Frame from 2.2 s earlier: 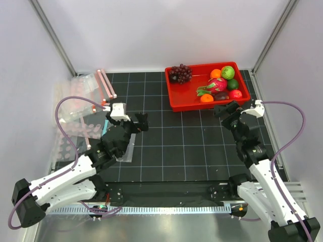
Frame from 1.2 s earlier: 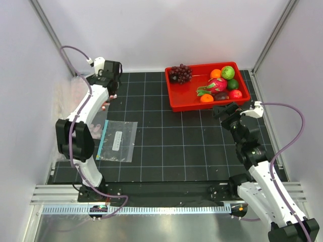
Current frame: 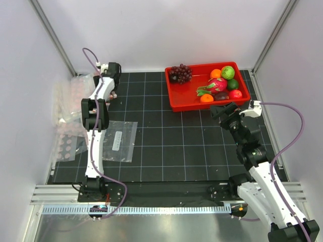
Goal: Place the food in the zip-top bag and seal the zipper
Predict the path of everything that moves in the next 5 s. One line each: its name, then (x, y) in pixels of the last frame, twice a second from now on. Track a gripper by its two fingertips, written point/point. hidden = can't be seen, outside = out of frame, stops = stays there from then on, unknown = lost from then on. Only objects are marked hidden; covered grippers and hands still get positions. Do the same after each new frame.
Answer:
clear zip-top bag with pink dots: (87, 94) (87, 94) (87, 94) (87, 94) (86, 95) (95, 94) (114, 93) (130, 103) (143, 108) (156, 111) (159, 114)
robot's left gripper: (97, 94)/(107, 92) (102, 94)/(103, 94) (100, 91)/(108, 88) (102, 87)/(111, 84) (104, 92)/(107, 92) (103, 88)/(103, 88) (121, 84)/(121, 84) (147, 117)/(147, 117) (161, 119)/(161, 119) (170, 128)/(171, 128) (175, 130)/(175, 130)
robot's right gripper: (212, 106)/(223, 114) (211, 106)/(223, 114) (211, 106)/(223, 114) (211, 106)/(222, 115) (211, 106)/(223, 115) (211, 106)/(223, 115) (208, 108)/(219, 116) (196, 111)/(203, 115) (181, 120)/(188, 122) (188, 113)/(195, 116) (188, 117)/(195, 119)

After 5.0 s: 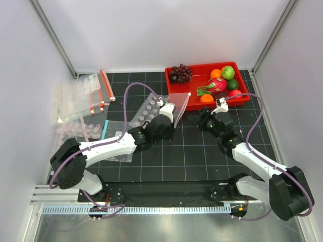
clear zip-top bag with pink dots: (159, 114) (161, 114) (162, 117) (163, 120) (164, 121) (163, 121) (161, 123) (159, 124) (158, 123) (154, 119) (151, 120)
robot's left gripper: (175, 130)/(175, 130) (176, 131)/(177, 131) (179, 133)/(179, 133) (180, 134)/(180, 134) (183, 136)/(183, 136) (183, 136)/(183, 136) (174, 126)/(184, 129) (172, 125)/(180, 128) (172, 125)/(172, 125) (161, 116)/(161, 116) (153, 114)/(153, 114)
robot's right gripper: (188, 117)/(195, 119) (188, 117)/(195, 119) (188, 117)/(194, 120) (188, 118)/(194, 120) (187, 117)/(194, 120) (188, 120)/(189, 120) (184, 121)/(184, 121) (180, 121)/(180, 121) (181, 121)/(181, 121) (183, 121)/(183, 121) (180, 121)/(186, 122)

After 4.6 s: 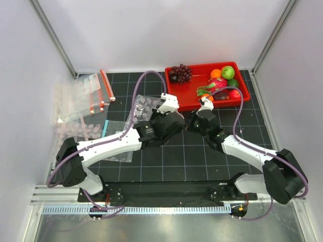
clear zip-top bag with pink dots: (153, 118) (150, 121) (143, 120) stops
pink dragon fruit: (215, 86) (215, 86) (215, 86) (215, 86) (215, 86) (211, 88) (204, 92) (197, 94) (195, 92) (191, 87) (191, 87)
small orange tangerine: (206, 99) (206, 99) (206, 99) (206, 99) (206, 99) (200, 99) (190, 100) (182, 101) (180, 101) stops
round orange: (216, 75) (216, 75) (216, 75) hidden hidden (211, 75) (203, 77) (198, 78) (199, 79) (200, 76) (201, 75)
bumpy light green fruit: (228, 73) (228, 73) (228, 73) (228, 73) (228, 73) (224, 75) (217, 80) (212, 83) stops
robot's right gripper: (183, 121)/(183, 121) (179, 121)/(187, 122) (181, 115)/(192, 117) (198, 98)/(209, 105) (193, 88)/(206, 95) (197, 93)/(197, 93) (191, 92)/(191, 92) (188, 114)/(188, 114) (191, 118)/(200, 121) (193, 114)/(208, 119) (190, 92)/(204, 99)

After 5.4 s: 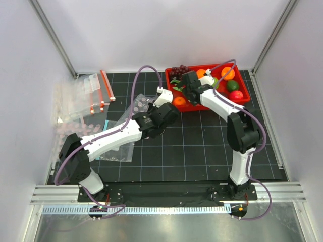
pink dragon fruit: (191, 87) (191, 87) (192, 86) (197, 84) (201, 82) (201, 82) (201, 81) (201, 80) (207, 72) (208, 72) (198, 91)
round orange: (201, 75) (202, 75) (203, 75) hidden hidden hidden (216, 74) (216, 74) hidden hidden (216, 74)
bumpy light green fruit: (212, 83) (212, 83) (213, 83) (216, 83) (220, 84) stops
robot's right gripper: (181, 87)/(192, 99) (178, 82)/(183, 96) (180, 78)/(184, 91) (193, 91)/(193, 91) (196, 70)/(200, 75) (188, 72)/(198, 83) (185, 81)/(192, 91) (189, 85)/(189, 86) (194, 88)/(194, 88) (199, 79)/(199, 79) (185, 109)/(185, 109)

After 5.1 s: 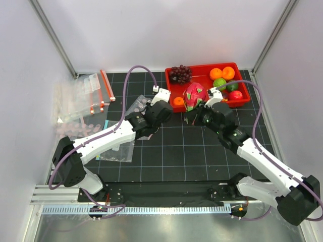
clear zip-top bag with pink dots: (142, 119) (143, 119) (144, 119) (144, 120) (143, 120) (146, 121) (154, 121) (161, 116) (167, 115) (168, 118) (164, 123)
pink dragon fruit: (195, 96) (184, 106) (174, 111) (168, 116) (163, 119) (160, 123) (161, 126) (167, 123) (174, 115) (177, 113) (172, 120)
robot's left gripper: (153, 114)/(153, 114) (154, 115)/(154, 115) (155, 117)/(155, 117) (151, 115)/(151, 115) (152, 114)/(152, 114) (155, 115)/(155, 115) (159, 117)/(159, 117) (165, 119)/(165, 119) (167, 118)/(167, 118) (169, 121)/(169, 121) (168, 121)/(168, 121)
robot's right gripper: (186, 113)/(186, 113) (178, 124)/(178, 124) (170, 129)/(170, 129) (162, 137)/(162, 137) (160, 137)/(160, 137) (159, 141)/(159, 141) (161, 143)/(161, 143) (163, 138)/(163, 138) (171, 128)/(171, 128) (174, 126)/(174, 126) (165, 132)/(165, 132)

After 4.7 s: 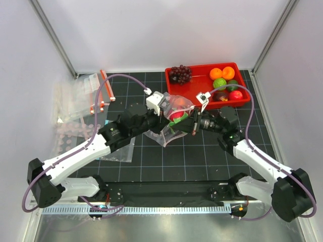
clear zip-top bag with pink dots: (169, 118) (162, 125) (156, 132) (155, 131) (154, 124) (156, 118) (128, 119) (133, 124) stops
pink dragon fruit: (178, 113) (170, 125) (163, 138) (162, 137) (159, 131) (161, 129) (118, 131) (126, 136) stops
robot's left gripper: (169, 121)/(169, 121) (167, 121)/(167, 121) (151, 115)/(152, 115) (150, 115)/(150, 115) (145, 110)/(145, 110) (139, 105)/(139, 105) (129, 95)/(129, 95) (141, 104)/(141, 104) (143, 106)/(143, 106) stops
robot's right gripper: (173, 126)/(173, 126) (165, 132)/(170, 128) (170, 125)/(177, 121) (162, 134)/(167, 132) (161, 121)/(161, 121) (163, 102)/(163, 102) (153, 107)/(162, 105) (175, 98)/(189, 100) (177, 81)/(189, 85) (176, 79)/(188, 84) (184, 85)/(184, 85)

